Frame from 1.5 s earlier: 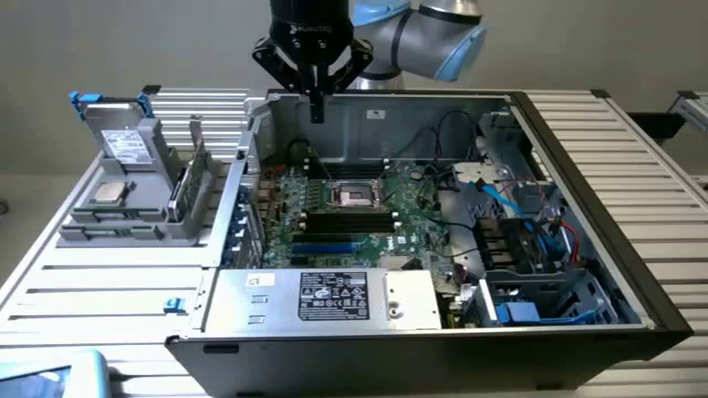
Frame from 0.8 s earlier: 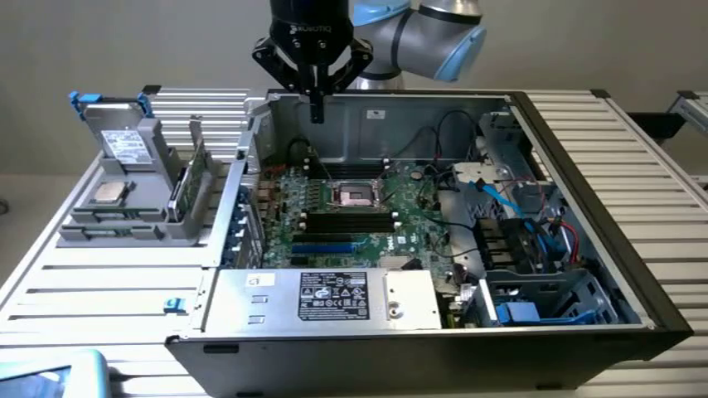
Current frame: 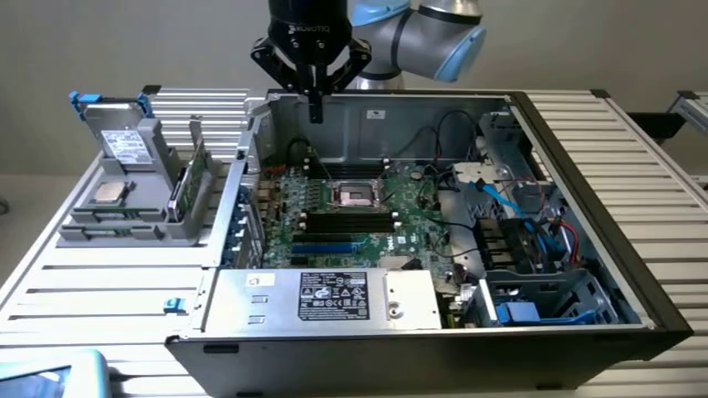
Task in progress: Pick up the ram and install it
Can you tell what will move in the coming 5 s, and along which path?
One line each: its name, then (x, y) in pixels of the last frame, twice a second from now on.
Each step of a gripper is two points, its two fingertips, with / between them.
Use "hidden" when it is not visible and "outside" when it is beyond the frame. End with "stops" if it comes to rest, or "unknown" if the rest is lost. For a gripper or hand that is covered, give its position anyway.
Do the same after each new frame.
gripper: (317, 117)/(317, 117) (309, 117)/(309, 117) (297, 117)/(296, 117) (285, 117)/(285, 117) (271, 117)/(271, 117) (257, 117)/(257, 117) (240, 117)/(239, 117) (222, 118)/(221, 118) (203, 118)/(203, 118) (184, 119)/(184, 119) (166, 120)/(166, 120)

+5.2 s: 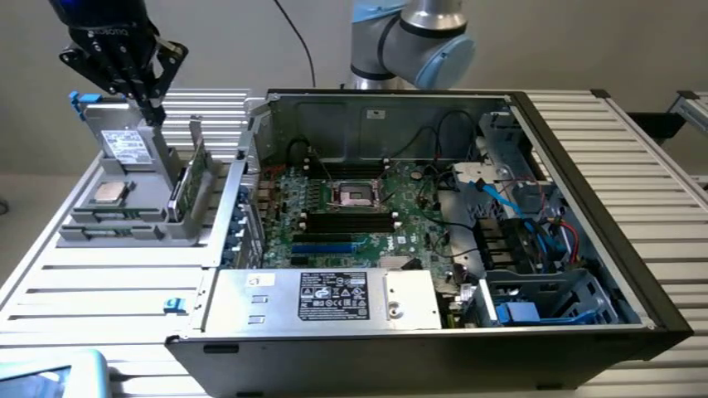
gripper: (159, 121)/(158, 120) (141, 122)/(140, 122) (122, 123)/(122, 123) (105, 125)/(104, 125) (88, 127)/(87, 127) (76, 127)/(76, 127) (73, 123)/(73, 123) stops

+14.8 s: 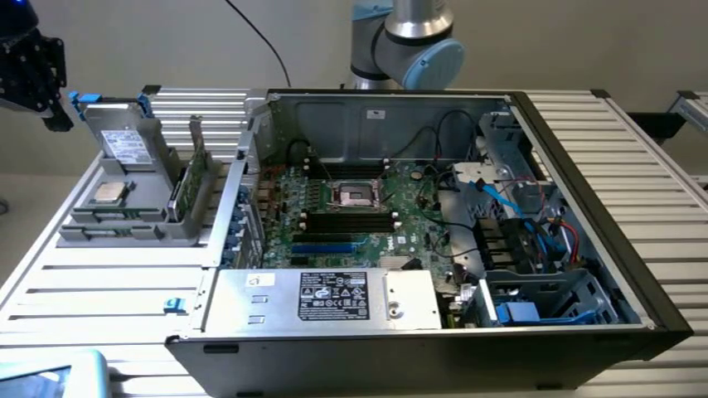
gripper: (61, 128)/(61, 128) (61, 128)/(61, 128) (65, 123)/(57, 133) (67, 123)/(56, 136) (68, 131)/(57, 144) (68, 141)/(57, 154) (75, 147)/(65, 161) (79, 154)/(69, 167) (83, 159)/(71, 175) (87, 165)/(74, 183) (95, 171)/(83, 189)

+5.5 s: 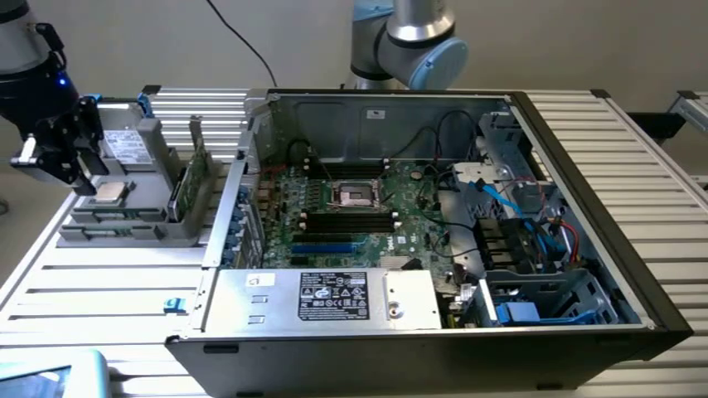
gripper: (99, 175)/(87, 193) (103, 178)/(91, 197) (105, 184)/(94, 203) (107, 190)/(96, 208) (110, 194)/(99, 213) (113, 198)/(102, 217) (116, 203)/(105, 221) (119, 207)/(108, 225) (121, 211)/(111, 229) (123, 215)/(113, 233) (123, 217)/(113, 235)

